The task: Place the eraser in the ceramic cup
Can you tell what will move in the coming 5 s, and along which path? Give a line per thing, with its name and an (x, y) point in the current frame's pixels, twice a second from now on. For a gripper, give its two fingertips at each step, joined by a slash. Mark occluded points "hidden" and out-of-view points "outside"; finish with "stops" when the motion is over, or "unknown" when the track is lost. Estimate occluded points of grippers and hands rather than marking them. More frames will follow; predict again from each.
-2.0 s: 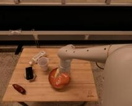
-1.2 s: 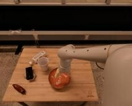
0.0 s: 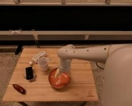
black eraser: (29, 73) (29, 73) (29, 73) (29, 73) (29, 73) (29, 73) (29, 73) (29, 73) (29, 71) (28, 69) (27, 67)
robot's right gripper: (56, 78)/(70, 77) (56, 78)/(70, 77) (49, 79)/(63, 75) (34, 80)/(48, 73) (23, 82)/(37, 73) (22, 79)/(35, 70) (22, 77)/(35, 69) (23, 77)/(35, 69) (28, 75)/(33, 72) (29, 72)/(29, 72) (25, 68)/(26, 67)

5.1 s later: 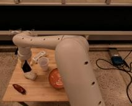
black eraser: (26, 66) (30, 59) (34, 55) (37, 56) (41, 56) (43, 57) (44, 58) (44, 58) stops
robot's right gripper: (25, 66)/(26, 66) (28, 58)/(29, 58) (34, 54)/(34, 53) (36, 55)/(37, 54) (36, 56)/(44, 53) (36, 58)/(48, 53) (37, 59)/(48, 55) (36, 60)/(48, 55) (36, 60)/(47, 55) (38, 61)/(41, 59) (40, 60)/(41, 60)

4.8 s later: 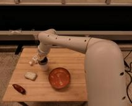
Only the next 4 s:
robot's right gripper: (40, 60)/(40, 60) (41, 59)/(42, 58) (42, 58)/(42, 58) (42, 58)/(43, 58) (42, 59)/(43, 58) (42, 60)/(43, 59) (41, 62)/(41, 61) (41, 62)/(41, 62) (42, 59)/(43, 59)

